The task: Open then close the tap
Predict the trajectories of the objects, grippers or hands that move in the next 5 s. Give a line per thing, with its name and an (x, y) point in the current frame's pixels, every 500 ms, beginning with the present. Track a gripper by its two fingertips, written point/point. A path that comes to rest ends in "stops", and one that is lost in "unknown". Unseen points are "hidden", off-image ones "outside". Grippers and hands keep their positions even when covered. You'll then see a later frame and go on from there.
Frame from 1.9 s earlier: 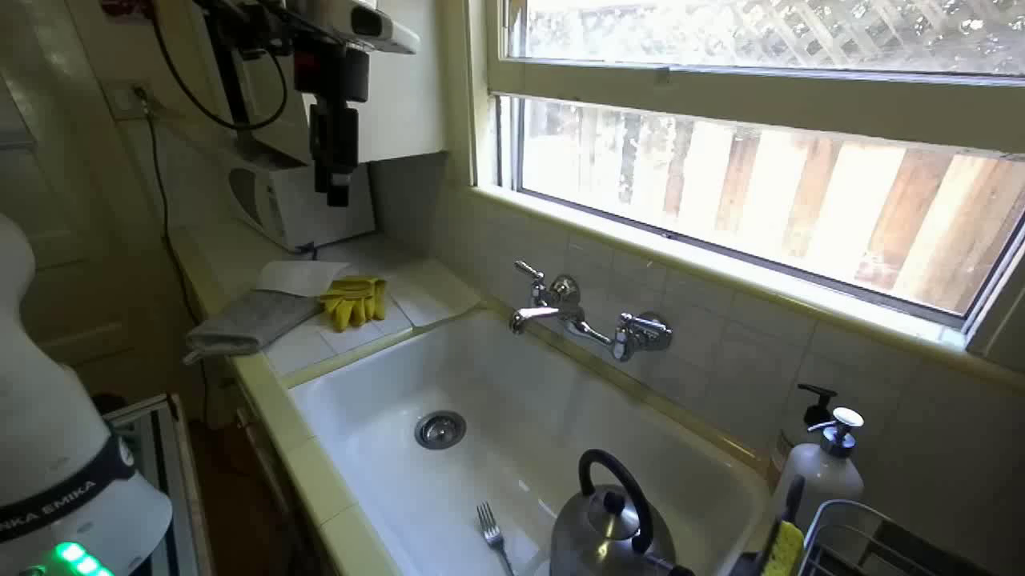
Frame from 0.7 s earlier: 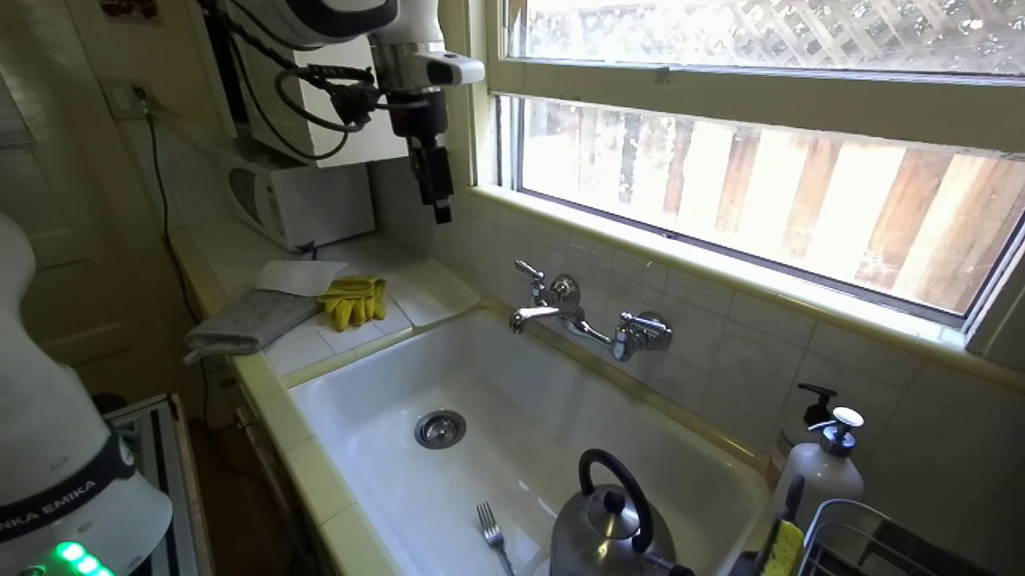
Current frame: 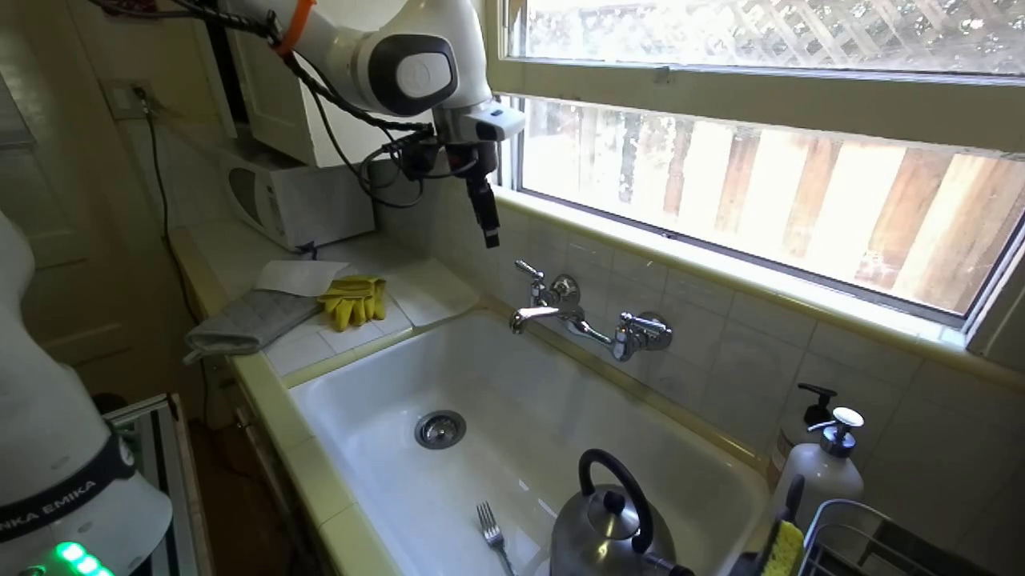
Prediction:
gripper: (493, 246)/(484, 224) (497, 249)/(489, 227) (498, 278)/(506, 254) (505, 277)/(520, 252) (516, 280)/(533, 256) (519, 284)/(531, 260) (516, 290)/(520, 267) (520, 290)/(518, 267) (519, 291)/(514, 269) (518, 302)/(507, 283) (523, 305)/(510, 288)

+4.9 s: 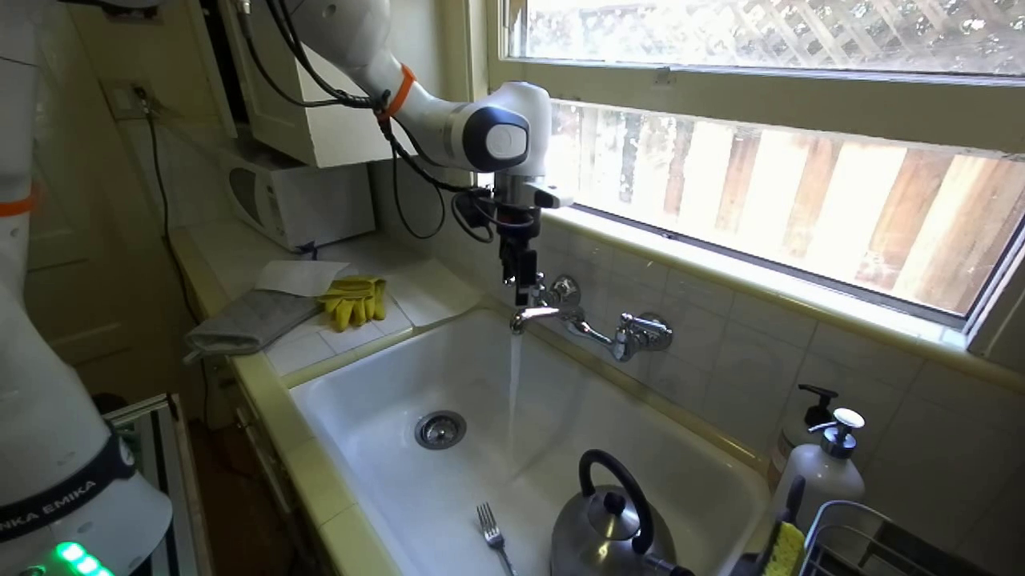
gripper: (522, 305)/(509, 287) (525, 307)/(511, 289) (526, 305)/(510, 286) (534, 278)/(518, 255) (533, 258)/(508, 236) (524, 262)/(493, 241) (515, 269)/(482, 249) (508, 268)/(477, 248) (507, 272)/(483, 252) (520, 285)/(497, 264) (525, 291)/(503, 270)

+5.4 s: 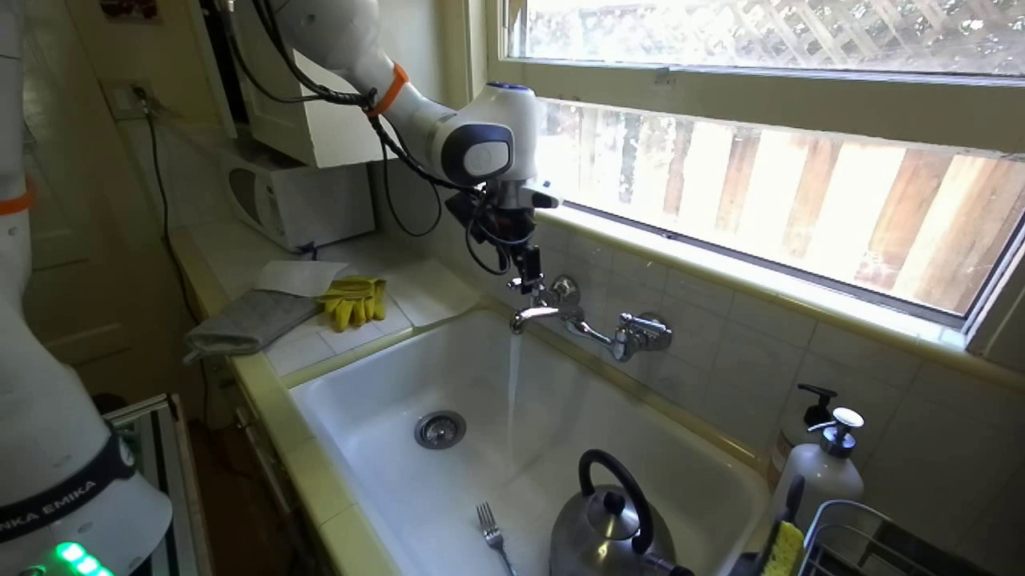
gripper: (526, 292)/(505, 270) (520, 290)/(505, 267) (514, 285)/(508, 262) (507, 278)/(515, 255) (512, 277)/(526, 254) (513, 278)/(527, 254) (516, 280)/(530, 255) stops

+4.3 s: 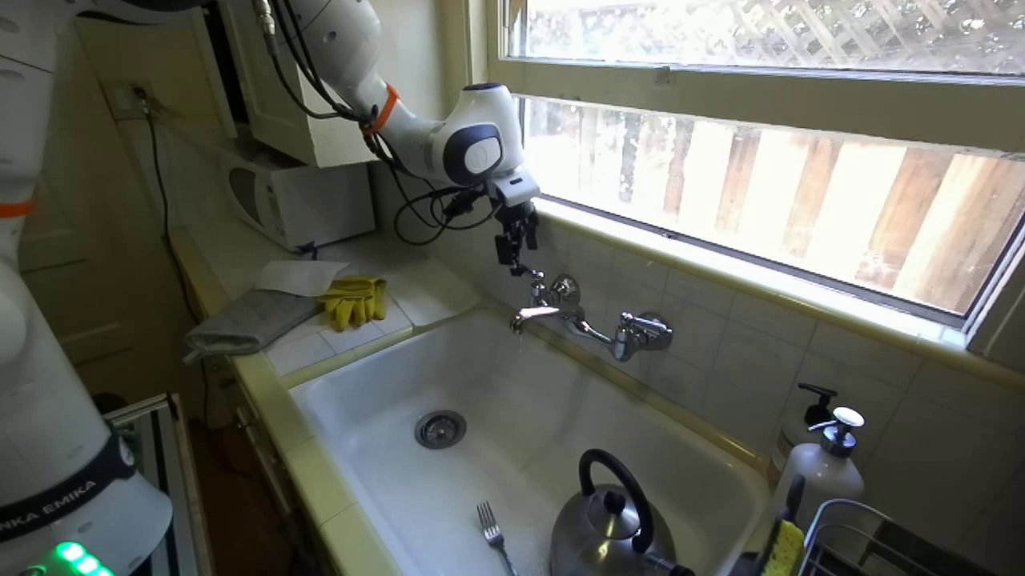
gripper: (518, 275)/(532, 250) (518, 274)/(534, 250) (518, 274)/(536, 249) (517, 274)/(535, 249) (517, 275)/(537, 248) (518, 274)/(538, 248) (518, 274)/(538, 248) (516, 271)/(533, 245) (510, 249)/(518, 225) (512, 244)/(505, 222) (528, 248)/(508, 229)

